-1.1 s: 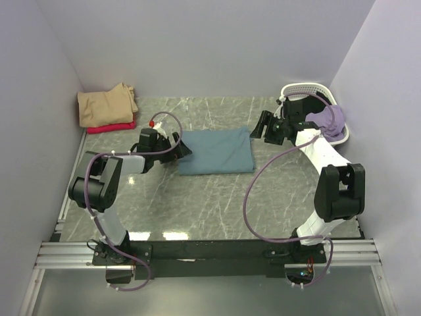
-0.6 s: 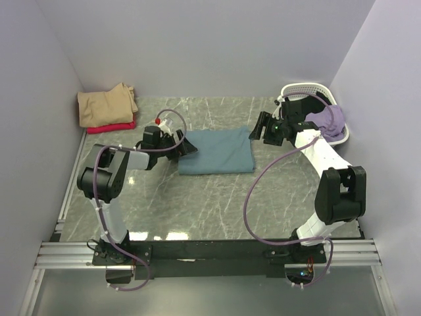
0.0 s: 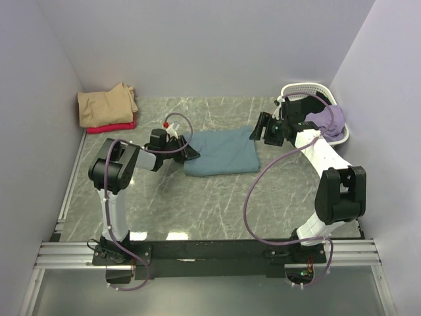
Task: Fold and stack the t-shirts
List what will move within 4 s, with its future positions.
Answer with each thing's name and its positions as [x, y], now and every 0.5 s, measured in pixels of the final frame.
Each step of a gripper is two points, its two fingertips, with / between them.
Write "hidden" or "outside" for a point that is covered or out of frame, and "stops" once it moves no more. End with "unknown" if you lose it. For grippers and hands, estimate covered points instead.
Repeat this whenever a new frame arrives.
folded blue t-shirt: [222, 152] [222, 143] [199, 120] [161, 102] [130, 91] [101, 90] [109, 103] stops
robot's left gripper: [198, 156]/[200, 155] [203, 145]/[203, 144] [182, 105]/[182, 105] [142, 92]/[142, 92] [110, 77]/[111, 77] [73, 76]/[73, 76] [74, 93]/[92, 87] [75, 89]/[93, 82] [135, 85]/[154, 83]
robot's right gripper: [250, 138]/[264, 142] [250, 138]/[264, 142] [249, 139]/[263, 143] [240, 144]/[253, 148] [227, 142]/[240, 145] [221, 144]/[235, 146] [220, 146]/[234, 148] [220, 147]/[234, 150] [225, 148]/[238, 150]

